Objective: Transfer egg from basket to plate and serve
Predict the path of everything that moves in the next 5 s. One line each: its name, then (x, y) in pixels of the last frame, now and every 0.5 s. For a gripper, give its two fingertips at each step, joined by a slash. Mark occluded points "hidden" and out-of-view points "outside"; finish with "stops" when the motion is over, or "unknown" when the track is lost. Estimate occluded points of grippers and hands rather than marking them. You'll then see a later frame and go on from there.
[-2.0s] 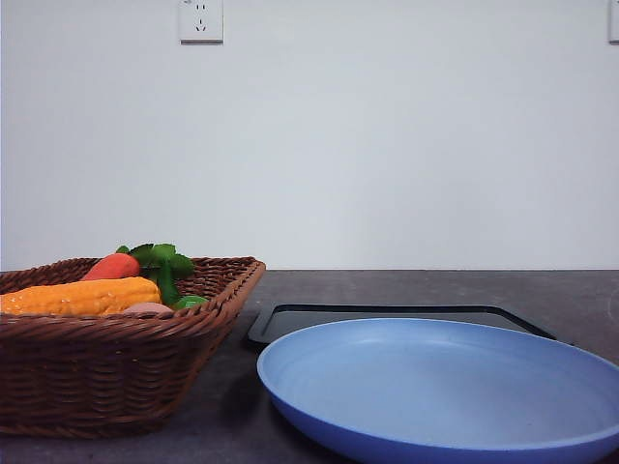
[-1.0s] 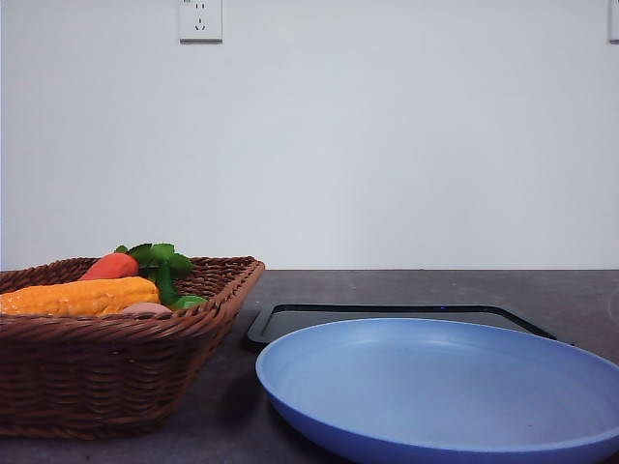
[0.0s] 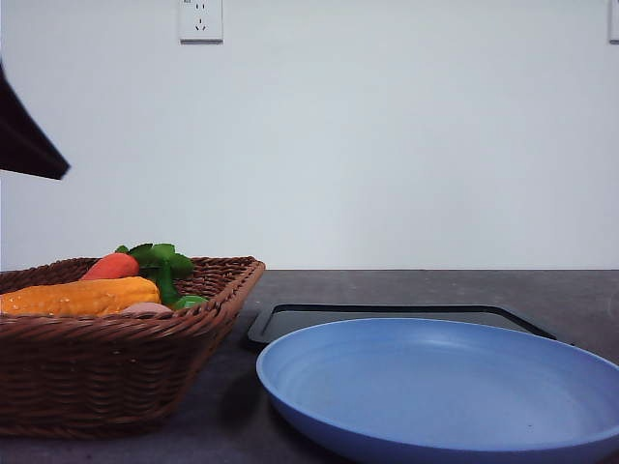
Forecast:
blue plate: (447, 392) (447, 392) (447, 393) (453, 392) (487, 365) (499, 330) (501, 325) (501, 325) (477, 304) (467, 296) (468, 301)
brown egg: (147, 327) (147, 327) (147, 327) (147, 327) (147, 327) (147, 327) (147, 327) (144, 327) (216, 209) (340, 170) (402, 246)
robot's left gripper: (73, 168)/(76, 162) (113, 185)/(136, 151) (116, 185)/(139, 151) (116, 189)/(144, 146) (107, 259)/(154, 216) (146, 319)/(199, 286) (154, 372)/(207, 343) (160, 368)/(195, 350) (168, 288)/(198, 271) (389, 101)/(418, 67) (453, 261)/(489, 252)
robot's right gripper: (613, 182)/outside (579, 283)/(611, 301) (537, 367)/(558, 378) (544, 368)/(544, 368) (594, 292)/(594, 292) (596, 271)/(596, 271) (597, 271)/(597, 271) (597, 271)/(597, 271) (592, 271)/(592, 271) (581, 263)/(581, 263) (584, 265)/(584, 265)

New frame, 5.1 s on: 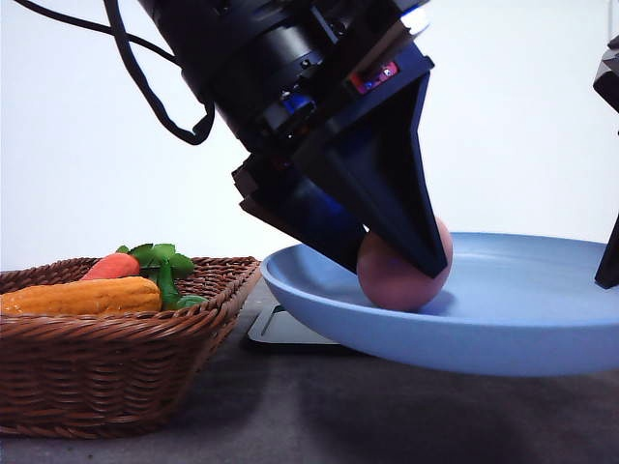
blue plate: (468, 302) (471, 309) (462, 314) (438, 313) (411, 312) (406, 313) stops
brown egg: (404, 261) (404, 276) (348, 289) (345, 294) (341, 300) stops
robot's left gripper: (452, 267)/(488, 259) (442, 271)/(501, 258) (351, 73)/(398, 34) outside outside outside outside (119, 94)/(119, 94) (47, 128)/(47, 128) (11, 144)/(11, 144) outside
robot's right gripper: (586, 267)/(586, 267) (593, 272)/(593, 272) (576, 287)/(576, 287) (499, 269)/(499, 269) (480, 312)/(480, 312) (478, 298)/(500, 312) (515, 162)/(515, 162) (503, 82)/(503, 82) (534, 127)/(534, 127) (546, 163)/(546, 163) (546, 163)/(546, 163)

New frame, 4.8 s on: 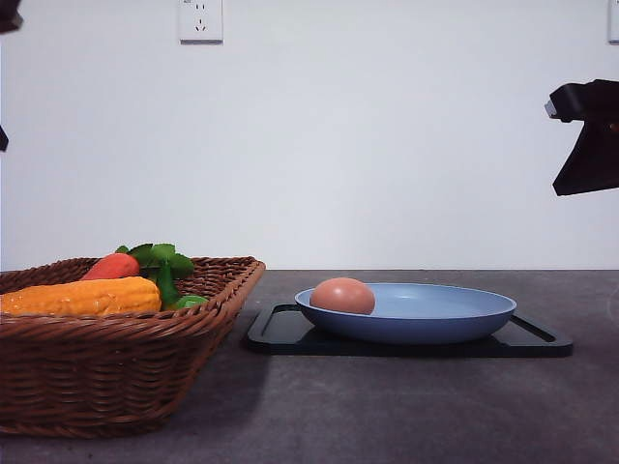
robot's left gripper: (10, 141)/(10, 141) outside outside outside stops
robot's right gripper: (546, 163)/(546, 163) (546, 163)/(546, 163) (546, 163)/(546, 163) (546, 161)/(546, 161) (546, 161)/(546, 161) outside outside outside stops

